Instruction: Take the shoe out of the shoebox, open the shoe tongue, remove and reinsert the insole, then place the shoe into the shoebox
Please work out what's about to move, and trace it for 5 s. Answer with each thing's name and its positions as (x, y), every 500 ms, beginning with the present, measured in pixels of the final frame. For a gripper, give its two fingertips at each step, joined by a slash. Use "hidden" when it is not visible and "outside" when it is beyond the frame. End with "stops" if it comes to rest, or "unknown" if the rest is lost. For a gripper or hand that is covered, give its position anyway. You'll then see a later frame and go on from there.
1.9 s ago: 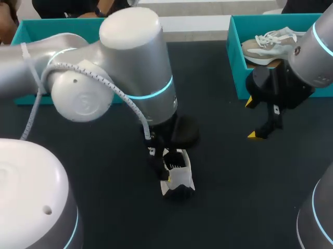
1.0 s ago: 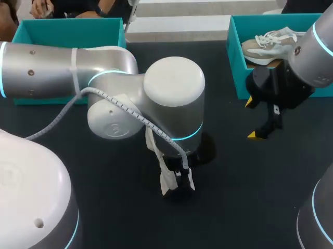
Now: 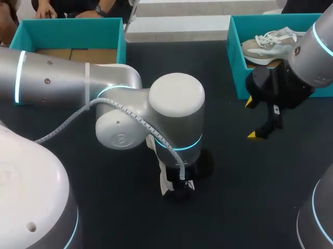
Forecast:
white sneaker with black logo: (170, 151) (168, 143) (148, 118) (124, 89) (104, 65) (100, 63) (95, 61) (87, 56) (71, 45) (47, 31) (23, 23)
robot's left gripper: (178, 187)/(180, 196) (173, 189)/(173, 194) (160, 166)/(160, 170) (131, 124)/(131, 127) (109, 101)/(109, 105) (103, 100)/(104, 104) (97, 97)/(97, 100) (98, 96)/(98, 100) (68, 76)/(67, 79) (35, 57)/(33, 60) (8, 45)/(5, 48)

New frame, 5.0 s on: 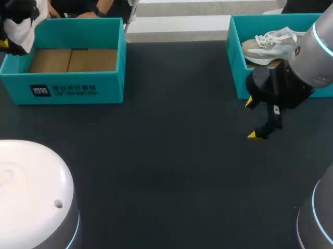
white sneaker with black logo: (23, 23) (20, 21) (25, 22) (35, 24) (43, 28) (47, 36) (52, 41) (56, 44) (60, 47) (63, 51) (65, 56)
robot's left gripper: (8, 45)/(5, 48) (1, 39)/outside (3, 42)/outside outside outside outside outside (11, 28)/(6, 27) (19, 42)/(14, 41) (21, 50)/(17, 49) (23, 57)/(19, 56)

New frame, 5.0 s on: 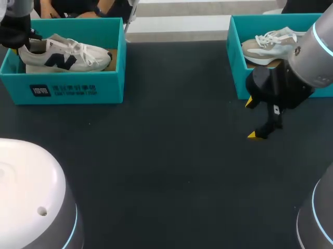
white sneaker with black logo: (65, 56) (65, 63) (65, 68) (65, 75) stops
robot's left gripper: (23, 57)/(19, 56) (23, 65)/(18, 63) (24, 71)/(19, 70) (24, 79)/(20, 78) (25, 83)/(20, 81) (30, 83)/(19, 80) (28, 75)/(16, 73) (29, 67)/(13, 64) (17, 42)/outside (12, 37)/outside (12, 37)/outside
robot's right gripper: (251, 139)/(249, 111) (251, 139)/(249, 111) (251, 139)/(249, 111) (251, 139)/(249, 111) (251, 139)/(249, 111) (251, 139)/(249, 111) (251, 139)/(249, 111) (251, 139)/(249, 111) (251, 139)/(249, 111) (251, 139)/(249, 111) (254, 128)/(254, 102)

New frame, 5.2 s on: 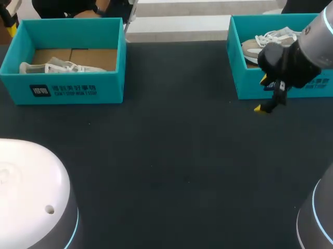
robot's right gripper: (258, 113)/(263, 88) (271, 75)/(288, 58) (269, 69)/(295, 58) (268, 69)/(294, 58) (280, 47)/(307, 39) (305, 35)/(332, 34) (306, 28)/(332, 28) (301, 30)/(325, 32) (303, 34)/(322, 35) (304, 39)/(321, 39) (306, 41)/(316, 41)

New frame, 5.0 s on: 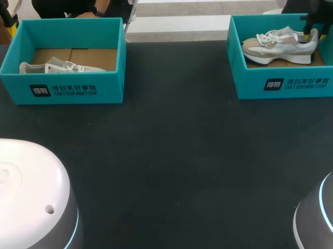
beige and white sneaker: (281, 47) (286, 39) (290, 31) (294, 24) (290, 12) (288, 9) (278, 14) (262, 22) (244, 31) (225, 46) (206, 61)
robot's right gripper: (306, 41)/(316, 41) (312, 42)/(315, 41) (316, 36)/(318, 36) (332, 15)/outside outside outside outside outside/(316, 0) (292, 22)/(295, 22) (270, 48)/(273, 48) (251, 59)/(255, 59)

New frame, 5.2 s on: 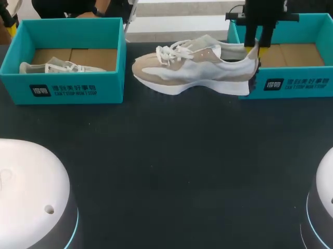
beige and white sneaker: (198, 67) (195, 81) (192, 96) (189, 110) (182, 128) (176, 136) (171, 145) (167, 154) (166, 156) stops
robot's right gripper: (252, 58)/(256, 58) (253, 59)/(256, 59) (252, 65)/(256, 65) (243, 99)/(246, 99) (226, 119)/(230, 119) (220, 126)/(223, 126) (215, 135)/(218, 136) (212, 142)/(215, 142) (206, 145)/(209, 145) (197, 142)/(217, 142) (183, 121)/(215, 124)

